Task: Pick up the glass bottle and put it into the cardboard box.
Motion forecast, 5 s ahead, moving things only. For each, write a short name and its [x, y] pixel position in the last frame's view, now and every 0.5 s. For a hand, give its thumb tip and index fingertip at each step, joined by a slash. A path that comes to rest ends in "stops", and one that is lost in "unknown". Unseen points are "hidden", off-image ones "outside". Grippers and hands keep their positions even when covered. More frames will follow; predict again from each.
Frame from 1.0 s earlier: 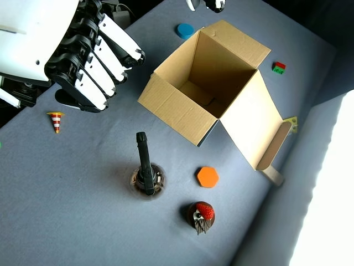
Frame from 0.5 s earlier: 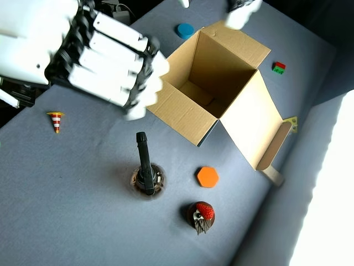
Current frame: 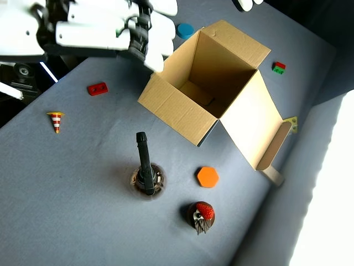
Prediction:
glass spray bottle with black nozzle: [147, 172] [147, 172] [147, 172] [147, 172] [147, 172] [147, 172] [146, 172] [146, 170] [144, 170] [141, 173] [142, 149]
left robot hand: [111, 11]/[176, 10] [83, 39]/[149, 32] [89, 87]/[159, 85] [96, 136]/[168, 138] [103, 176]/[176, 182] [123, 165]/[192, 168] [130, 162]/[198, 167] [130, 163]/[196, 168] [130, 164]/[190, 169] [129, 163]/[163, 169] [126, 129]/[159, 131]
right robot hand: outside outside outside outside [105, 0]/[152, 16] [76, 10]/[135, 31] [74, 22]/[129, 42] [79, 35]/[131, 54] [85, 46]/[135, 64] [97, 52]/[146, 67] [100, 53]/[149, 68]

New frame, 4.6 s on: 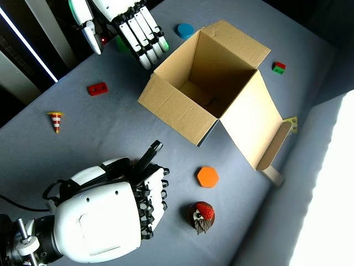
glass spray bottle with black nozzle: [141, 174] [143, 143] [145, 112] [147, 80] [178, 62] [199, 60] [203, 68] [204, 72] [204, 74] [204, 75] [203, 77]
left robot hand: [128, 162]/[158, 168] [125, 120]/[159, 122] [122, 78]/[161, 75] [119, 36]/[163, 28] [163, 29]/[200, 25] [189, 30]/[224, 28] [191, 41]/[220, 38] [191, 44]/[222, 41] [191, 44]/[227, 40] [187, 46]/[228, 45] [166, 53]/[210, 73]
right robot hand: [100, 54]/[148, 68] [100, 53]/[149, 68] [101, 53]/[149, 67] [102, 53]/[149, 66] [102, 53]/[149, 66] [103, 54]/[150, 66] [105, 56]/[151, 67] [105, 57]/[151, 68] [104, 57]/[151, 68] [102, 54]/[149, 66] [100, 44]/[144, 58]

